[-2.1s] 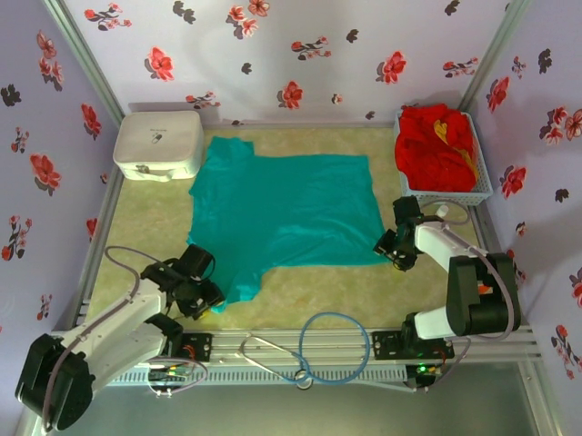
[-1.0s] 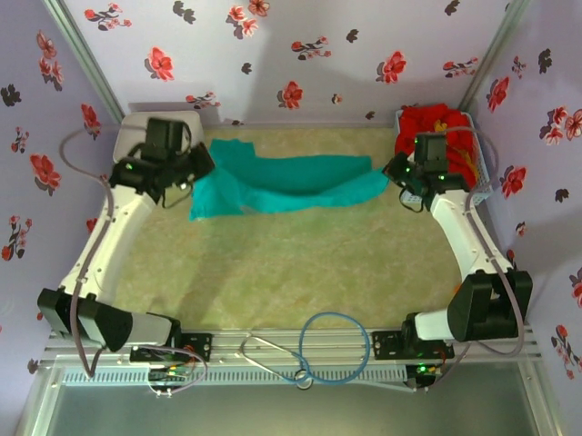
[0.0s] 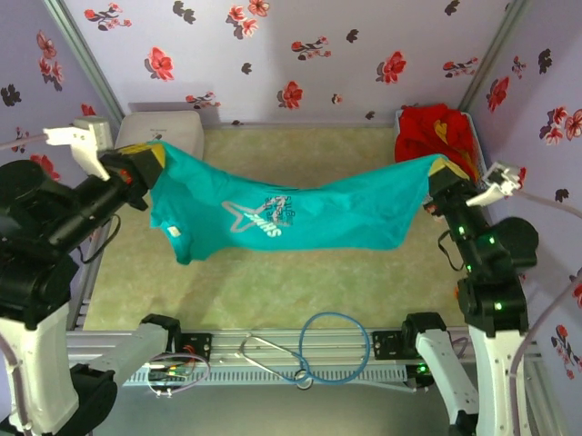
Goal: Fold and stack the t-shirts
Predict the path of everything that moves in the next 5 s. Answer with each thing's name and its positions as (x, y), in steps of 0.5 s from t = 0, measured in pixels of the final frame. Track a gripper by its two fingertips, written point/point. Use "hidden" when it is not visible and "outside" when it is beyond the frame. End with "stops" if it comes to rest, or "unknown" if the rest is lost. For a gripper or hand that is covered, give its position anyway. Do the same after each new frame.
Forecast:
teal t-shirt: (282, 211) (297, 240) (296, 246) (296, 239) (296, 238) (297, 243) (298, 245) stops
robot's left gripper: (160, 144)/(160, 144) (169, 137)/(169, 137) (212, 167)/(212, 167) (218, 149)/(218, 149) (217, 178)/(217, 178) (214, 197)/(214, 197) (212, 217)/(212, 217) (212, 234)/(212, 234) (211, 252)/(213, 249) (195, 229)/(203, 221) (207, 218)/(214, 211)
robot's right gripper: (440, 158)/(440, 158) (437, 162)/(437, 162) (388, 188)/(388, 188) (384, 167)/(384, 167) (386, 185)/(386, 185) (389, 203)/(389, 203) (392, 209)/(392, 209) (394, 212)/(394, 212) (394, 213)/(394, 214) (381, 204)/(399, 215) (363, 194)/(383, 204)

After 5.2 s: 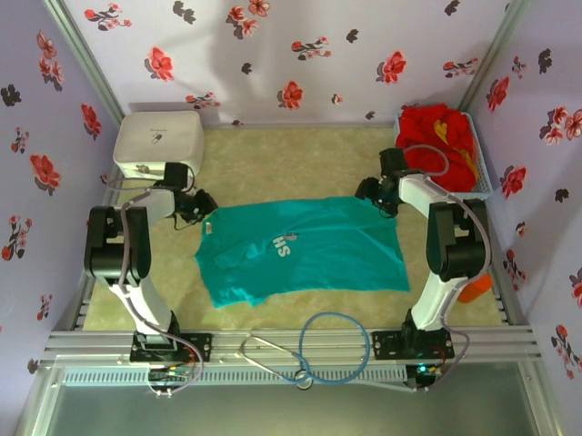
teal t-shirt: (300, 248) (296, 235) (297, 233) (297, 233) (297, 233) (297, 233) (299, 234) (301, 235) (298, 230) (296, 221) (296, 220)
robot's left gripper: (211, 212)/(214, 209) (204, 193)/(206, 191) (190, 193)/(199, 185) (196, 238)/(206, 229) (208, 285)/(217, 276) (211, 295)/(220, 287) (215, 289)/(221, 283) (217, 278)/(217, 278) (215, 254)/(215, 254) (210, 231)/(210, 231) (212, 219)/(219, 214)
robot's right gripper: (362, 196)/(381, 206) (359, 189)/(377, 199) (355, 183)/(375, 194) (357, 198)/(384, 212) (382, 234)/(403, 248) (389, 260)/(406, 273) (395, 271)/(403, 276) (398, 267)/(398, 267) (394, 238)/(394, 238) (393, 224)/(393, 224) (386, 213)/(396, 223)

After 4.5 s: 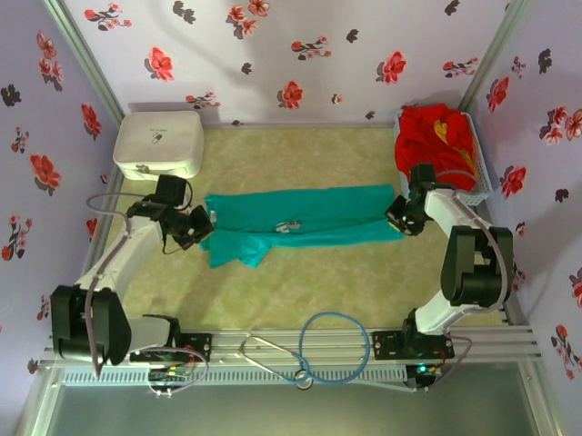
robot's left gripper: (210, 231)/(210, 231) (212, 219)/(219, 214) (206, 235)/(216, 229) (212, 265)/(223, 261) (213, 261)/(217, 260) (226, 228)/(226, 228) (227, 208)/(227, 208) (236, 189)/(236, 189) (234, 190)/(242, 181) (235, 223)/(245, 212) (246, 225)/(251, 219)
robot's right gripper: (393, 224)/(393, 224) (386, 213)/(396, 223) (378, 201)/(397, 219) (376, 205)/(396, 222) stops

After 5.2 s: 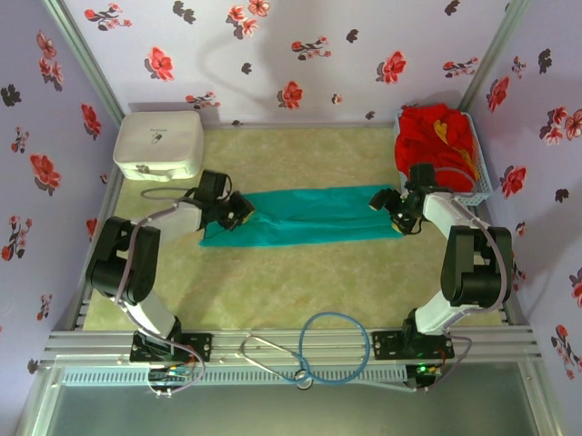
teal t-shirt: (300, 216) (300, 216) (300, 216) (300, 216) (300, 217) (300, 217) (302, 213) (288, 216) (272, 228) (269, 235) (269, 237)
robot's left gripper: (251, 213)/(253, 211) (262, 196)/(266, 194) (245, 205)/(256, 199) (229, 241)/(241, 235) (204, 241)/(216, 233) (221, 228)/(234, 221) (231, 219)/(243, 215) (237, 178)/(249, 175) (249, 172)/(261, 168) (235, 166)/(248, 162) (210, 217)/(224, 212)
robot's right gripper: (373, 207)/(392, 224) (373, 206)/(391, 222) (366, 208)/(385, 223) (362, 211)/(381, 226) (369, 213)/(388, 230) (364, 193)/(383, 204) (364, 209)/(378, 215) (326, 244)/(341, 247) (272, 280)/(291, 281) (279, 208)/(302, 209) (252, 199)/(274, 200)

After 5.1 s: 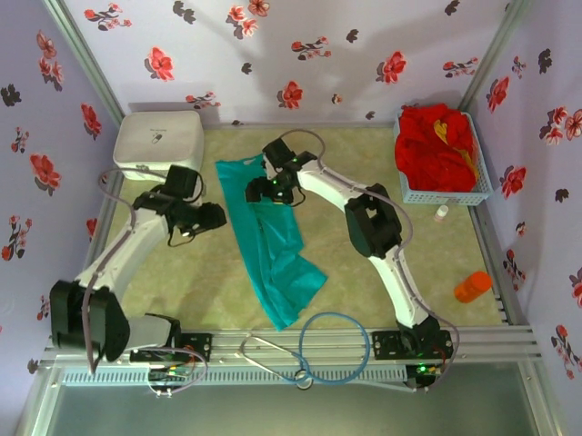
teal t-shirt: (269, 237) (290, 219) (303, 208) (306, 204) (306, 204) (306, 204) (306, 204) (306, 204) (308, 206) (308, 202) (308, 191)
robot's left gripper: (207, 225)/(221, 220) (219, 242)/(233, 237) (249, 249)/(262, 245) (264, 265)/(276, 261) (270, 273)/(282, 269) (271, 277)/(281, 272) (274, 277)/(282, 273) (277, 276)/(281, 274) (284, 279)/(284, 279) (290, 259)/(290, 259) (290, 210)/(290, 210)
robot's right gripper: (251, 201)/(272, 202) (274, 178)/(295, 183) (304, 160)/(325, 169) (318, 181)/(340, 189) (340, 241)/(358, 248) (337, 259)/(350, 266) (331, 267)/(344, 273) (331, 271)/(337, 274) (337, 274)/(337, 274) (341, 253)/(341, 253) (339, 212)/(339, 212)

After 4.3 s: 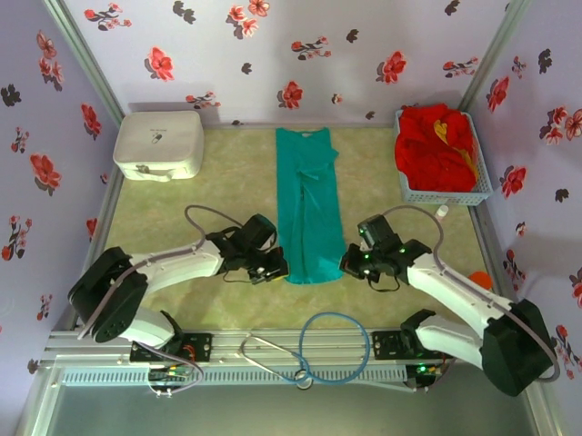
teal t-shirt: (308, 207) (308, 195) (308, 184) (307, 178) (307, 177) (307, 178) (307, 180) (308, 182) (310, 188) (313, 201) (316, 208)
robot's left gripper: (287, 274)/(287, 274) (288, 230)/(288, 230) (285, 193)/(285, 193) (283, 179)/(283, 179) (281, 178)/(287, 175) (272, 169)/(281, 164) (299, 208)/(309, 204) (296, 218)/(304, 214) (297, 229)/(304, 225) (301, 248)/(308, 244) (291, 240)/(303, 236)
robot's right gripper: (342, 267)/(342, 267) (344, 228)/(344, 228) (336, 193)/(336, 193) (333, 177)/(333, 177) (326, 171)/(332, 176) (324, 166)/(339, 180) (311, 183)/(325, 200) (312, 193)/(324, 209) (315, 205)/(328, 221) (319, 223)/(333, 237) (325, 222)/(342, 235)

